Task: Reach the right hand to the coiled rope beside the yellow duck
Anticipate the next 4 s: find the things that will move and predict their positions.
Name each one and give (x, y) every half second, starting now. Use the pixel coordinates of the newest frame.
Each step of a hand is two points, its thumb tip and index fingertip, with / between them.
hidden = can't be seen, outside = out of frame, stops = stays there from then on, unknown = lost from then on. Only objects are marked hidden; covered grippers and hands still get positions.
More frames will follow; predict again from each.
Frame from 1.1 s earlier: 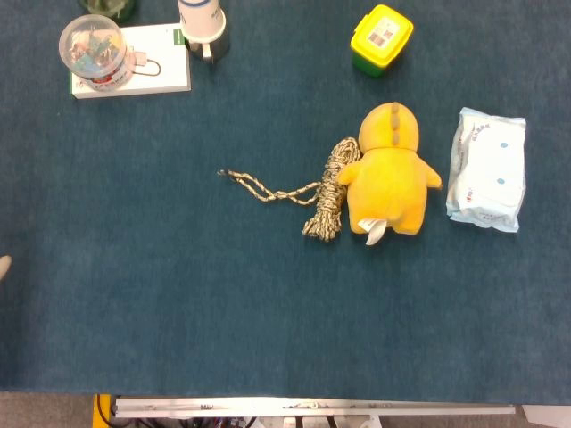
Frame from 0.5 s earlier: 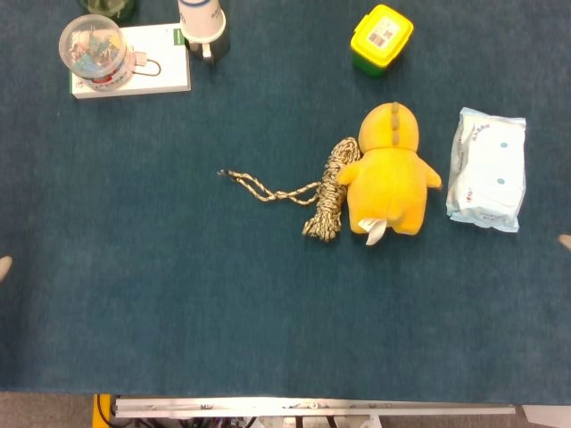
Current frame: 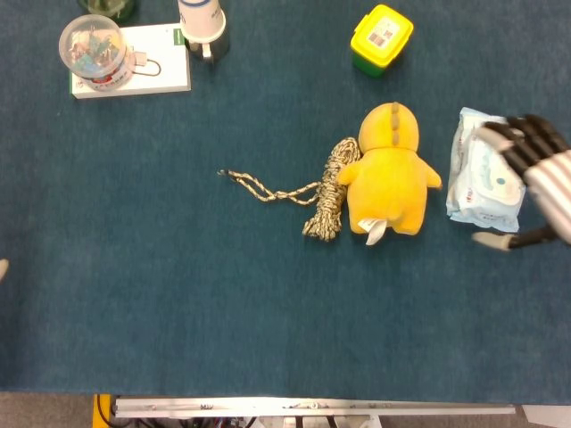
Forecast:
right robot hand: (474, 236)/(477, 131) (393, 239)/(377, 147) (361, 254)/(332, 172) (359, 262)/(333, 184) (348, 275)/(319, 197) (351, 277)/(318, 197) (358, 280)/(326, 202) (354, 300)/(317, 221) (352, 304)/(313, 221)

